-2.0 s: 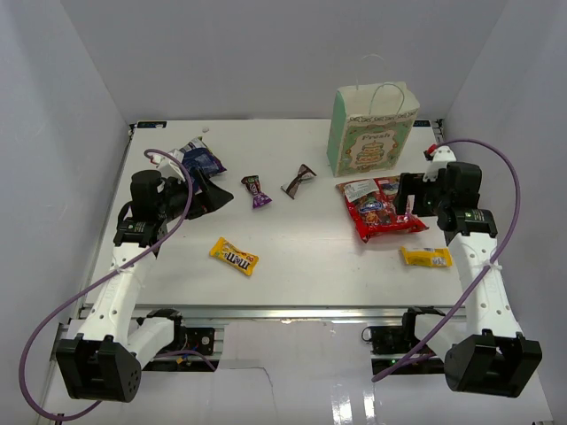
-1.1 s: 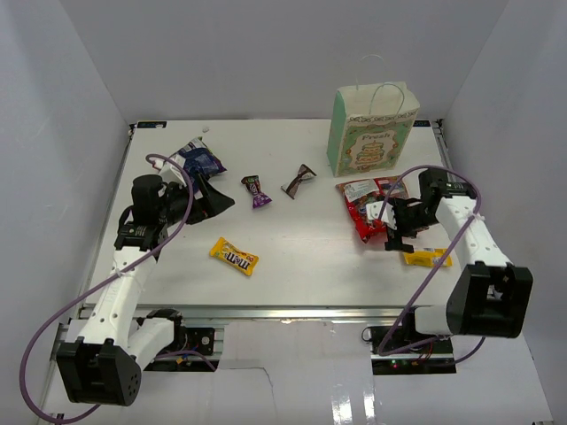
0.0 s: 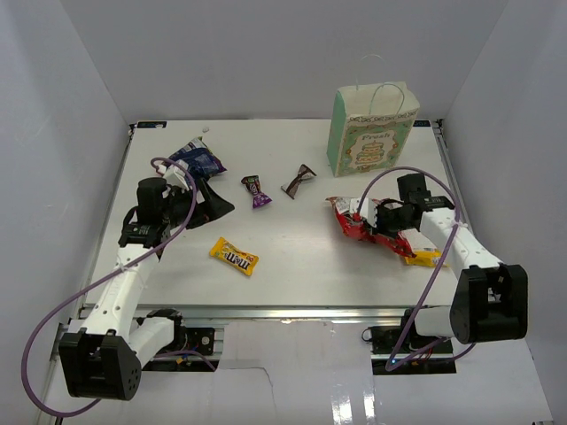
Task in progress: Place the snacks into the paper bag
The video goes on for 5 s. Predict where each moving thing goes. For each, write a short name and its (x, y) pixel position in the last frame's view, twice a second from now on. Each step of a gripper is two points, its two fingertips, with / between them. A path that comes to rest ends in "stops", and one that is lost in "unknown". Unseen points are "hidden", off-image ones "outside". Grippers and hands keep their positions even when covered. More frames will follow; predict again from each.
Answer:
red cookie bag: (370, 227) (339, 218) (328, 159) (324, 109) (328, 89) (350, 65) (364, 58) (371, 53) (370, 53) (358, 60) (348, 55)
green paper bag: (371, 129) (371, 129) (371, 129) (371, 129) (371, 129) (371, 129) (371, 128) (371, 128) (371, 128) (370, 128) (360, 132)
robot's right gripper: (367, 232)/(367, 232) (342, 204)/(342, 204) (330, 140)/(330, 140) (329, 81)/(329, 81) (335, 51)/(335, 51) (357, 27)/(357, 26) (373, 19)/(373, 19) (383, 13)/(383, 13) (380, 12)/(380, 12) (364, 23)/(364, 23) (356, 16)/(356, 16)

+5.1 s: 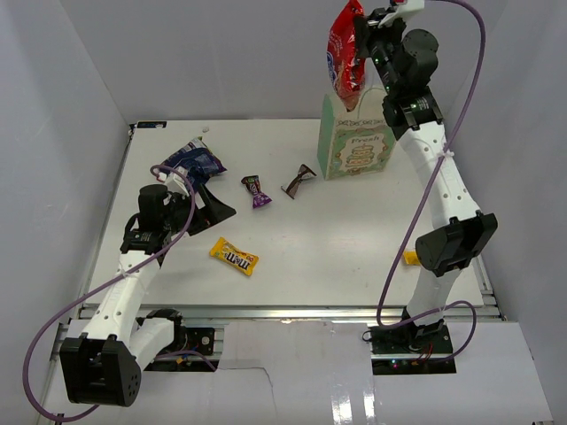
red cookie bag: (347, 55) (346, 58) (358, 68) (367, 73) (372, 84) (368, 98) (374, 125) (376, 133) stops
robot's left gripper: (216, 219)/(234, 210) (216, 219)/(234, 211) (216, 222)/(234, 213) (217, 224)/(235, 215) (218, 225)/(235, 217) (217, 226)/(235, 218) (218, 226)/(235, 218) (218, 226)/(236, 217) (221, 220)/(241, 208) (219, 263)/(233, 243) (224, 260)/(234, 244)
robot's right gripper: (355, 16)/(355, 16) (358, 21)/(358, 21) (371, 30)/(371, 30) (385, 29)/(385, 29) (393, 43)/(393, 43) (384, 60)/(384, 60) (379, 52)/(401, 65) (332, 54)/(367, 47) (332, 206)/(336, 173) (359, 249)/(368, 223) (359, 246)/(368, 223)

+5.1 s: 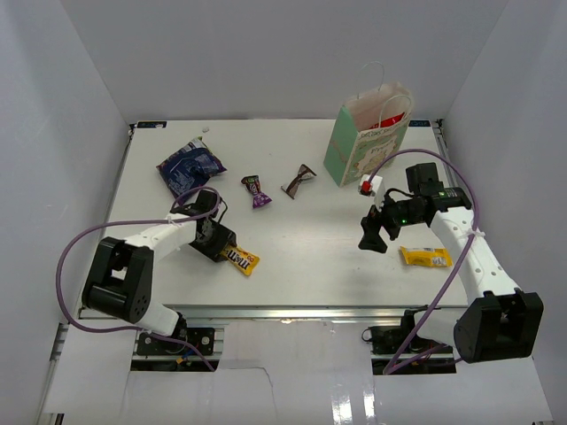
yellow M&M's packet: (235, 256) (265, 190) (305, 120) (358, 104) (361, 115) hidden hidden hidden hidden hidden hidden
yellow M&M's packet: (426, 257) (426, 257) (426, 257) (426, 257) (426, 257) (426, 257) (426, 257) (425, 253) (414, 226) (392, 150) (364, 84)
robot's left gripper: (225, 258)/(234, 245) (241, 227)/(244, 223) (304, 97)/(307, 95) (356, 96)/(359, 94) (348, 108)/(363, 102) (335, 89)/(357, 91) (263, 170)/(286, 180) (260, 175)/(284, 180) (250, 206)/(273, 209) (248, 217)/(267, 216) (249, 216)/(267, 214)
robot's right gripper: (359, 246)/(368, 223) (366, 236)/(376, 215) (381, 223)/(396, 204) (382, 230)/(399, 213) (383, 233)/(402, 217) (398, 256)/(409, 231) (418, 275)/(418, 249) (418, 271)/(417, 253) (407, 236)/(408, 232) (387, 142)/(389, 137) (354, 64)/(357, 61)

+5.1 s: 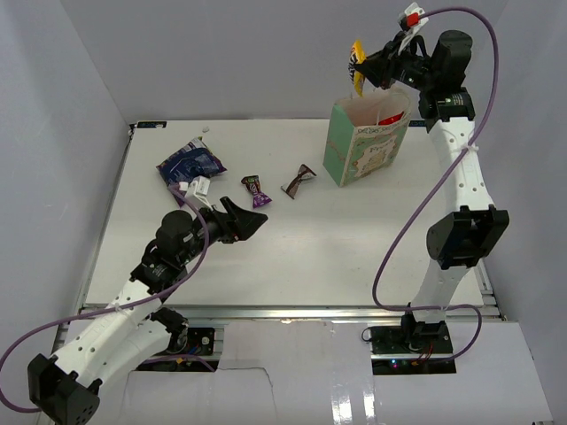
yellow M&M's packet: (357, 68) (353, 113) hidden hidden hidden hidden hidden hidden hidden hidden hidden
purple candy packet: (256, 191) (256, 191) (256, 191) (256, 191) (256, 192) (285, 157) (331, 107) (353, 89) hidden hidden hidden
robot's left gripper: (248, 217)/(266, 215) (246, 224)/(264, 219) (243, 209)/(264, 197) (246, 193)/(266, 184) (248, 196)/(260, 192) (271, 172)/(275, 171) (342, 73)/(346, 73) (358, 95)/(363, 95) (352, 95)/(371, 98) (300, 104)/(329, 114) (205, 200)/(231, 195)
robot's right gripper: (356, 64)/(359, 61) (358, 89)/(368, 82) (353, 115)/(366, 91) (362, 235)/(364, 211) (359, 237)/(362, 215) (360, 230)/(364, 209) (361, 228)/(366, 209) (359, 232)/(363, 214) (356, 238)/(359, 220) (341, 225)/(333, 200) (303, 181)/(294, 160)

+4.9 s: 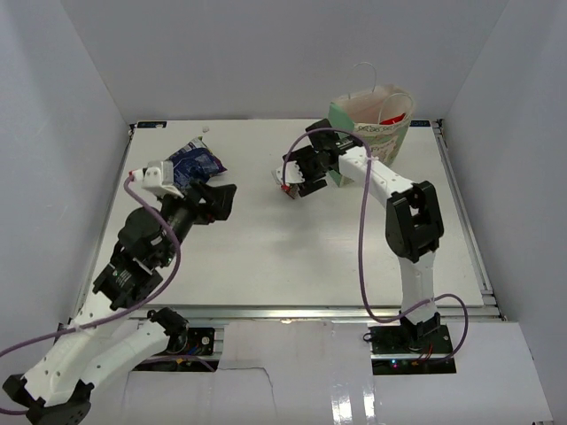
brown candy packet: (299, 181) (299, 180) (297, 178) (331, 110) (366, 87) hidden hidden hidden hidden hidden hidden
dark blue snack bag: (190, 170) (190, 170) (190, 170) (190, 170) (190, 170) (190, 170) (190, 170) (191, 170) (194, 171) (216, 176) (254, 201)
robot's left gripper: (207, 184)/(235, 183) (213, 218)/(238, 210) (219, 220)/(244, 210) (220, 221)/(245, 211) (226, 219)/(250, 209) (226, 211)/(252, 202) (186, 174)/(212, 168) (186, 160)/(209, 170) (197, 165)/(197, 165) (224, 159)/(224, 159) (253, 188)/(253, 188)
robot's right gripper: (307, 185)/(297, 164) (303, 187)/(298, 177) (297, 190)/(297, 188) (321, 111)/(321, 109) (375, 91)/(377, 84) (359, 103)/(368, 82) (328, 215)/(327, 189) (334, 235)/(332, 210) (335, 236)/(332, 211) (332, 233)/(331, 212) (309, 212)/(299, 181)

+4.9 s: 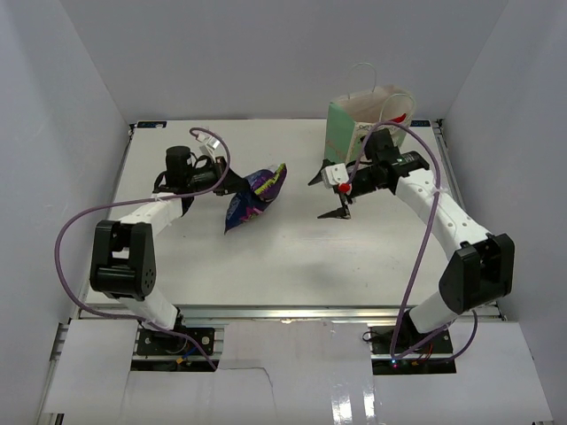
dark blue snack bag: (253, 197) (258, 224) (257, 227) (260, 227) (262, 230) (274, 207) (308, 146) (360, 76) (376, 75) (380, 73) (384, 79)
robot's left gripper: (252, 184)/(252, 184) (259, 207)/(259, 207) (259, 209)/(259, 209) (261, 210)/(261, 210) (258, 205)/(263, 209) (250, 192)/(258, 201) (238, 192)/(251, 203) (238, 197)/(251, 207) stops
robot's right gripper: (316, 217)/(307, 186) (278, 211)/(266, 183) (284, 226)/(270, 199) (274, 217)/(270, 207) (276, 216)/(273, 207) (287, 202)/(285, 193) (320, 107)/(322, 96) (387, 58)/(394, 48) (405, 67)/(413, 58) (408, 62)/(416, 52) (412, 69)/(418, 60)

